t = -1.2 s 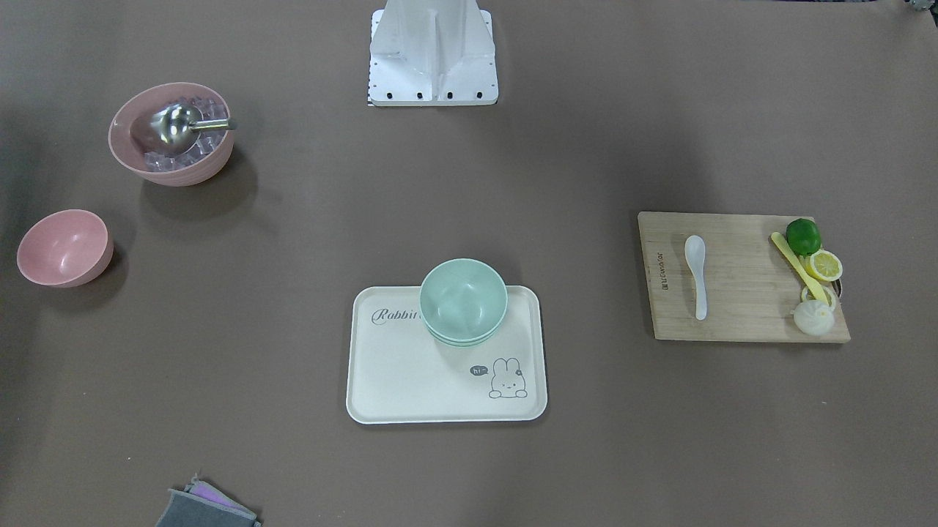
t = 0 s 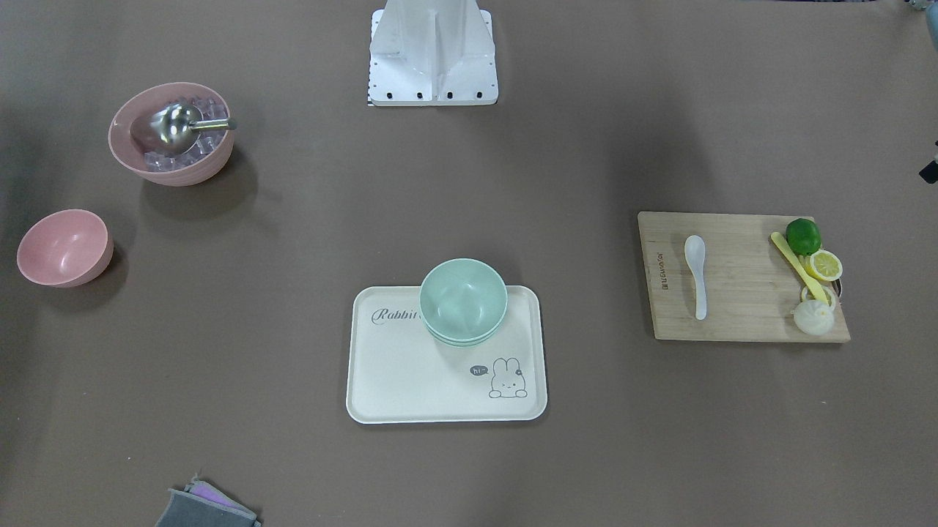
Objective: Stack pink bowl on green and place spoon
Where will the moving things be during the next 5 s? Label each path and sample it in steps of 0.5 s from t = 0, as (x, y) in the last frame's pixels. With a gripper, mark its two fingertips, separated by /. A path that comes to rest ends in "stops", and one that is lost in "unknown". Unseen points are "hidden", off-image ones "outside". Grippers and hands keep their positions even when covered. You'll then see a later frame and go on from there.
small pink bowl: (65, 247) (65, 247) (65, 247) (65, 247) (65, 247) (79, 254) (129, 279) (184, 301) (283, 281) (373, 260) (442, 253)
white spoon: (696, 272) (696, 272) (696, 272) (696, 272) (696, 272) (696, 272) (696, 272) (696, 272) (692, 273) (686, 273) (664, 271)
robot's left gripper: outside/(925, 182) outside/(901, 186) (901, 206)/(855, 199) (863, 214)/(818, 208) (841, 218)/(796, 212) (828, 222)/(784, 218) (776, 243)/(731, 243) (735, 264)/(694, 265) (716, 284)/(685, 285) (702, 287)/(679, 288) (671, 283)/(667, 283)
robot's right gripper: outside outside outside (8, 274)/outside (44, 263)/outside (49, 255)/(29, 259) (62, 264)/(60, 264) (144, 303)/(142, 303) (315, 263)/(312, 262) (387, 240)/(385, 240) (409, 252)/(407, 252)

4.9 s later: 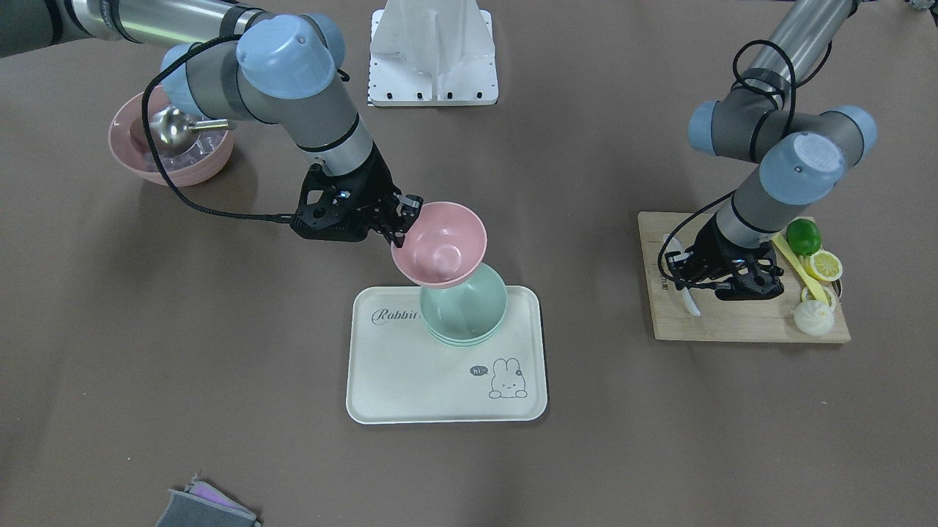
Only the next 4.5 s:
small pink bowl: (438, 244) (452, 275) (462, 296) stops
white spoon: (682, 274) (619, 262) (556, 259) (493, 271) (459, 287) (471, 309) stops
robot's left gripper: (681, 286)/(678, 286) (630, 275)/(626, 275) (552, 271)/(548, 271) (469, 277)/(465, 276) (469, 295)/(456, 295) (619, 289)/(567, 282) (847, 272)/(789, 263) outside/(934, 219) outside outside
robot's right gripper: (402, 245)/(400, 245) (424, 275)/(422, 275) (437, 284)/(409, 282) (334, 277)/(281, 276) (273, 286)/(220, 284) (195, 304)/(138, 304) (15, 328)/outside outside outside outside

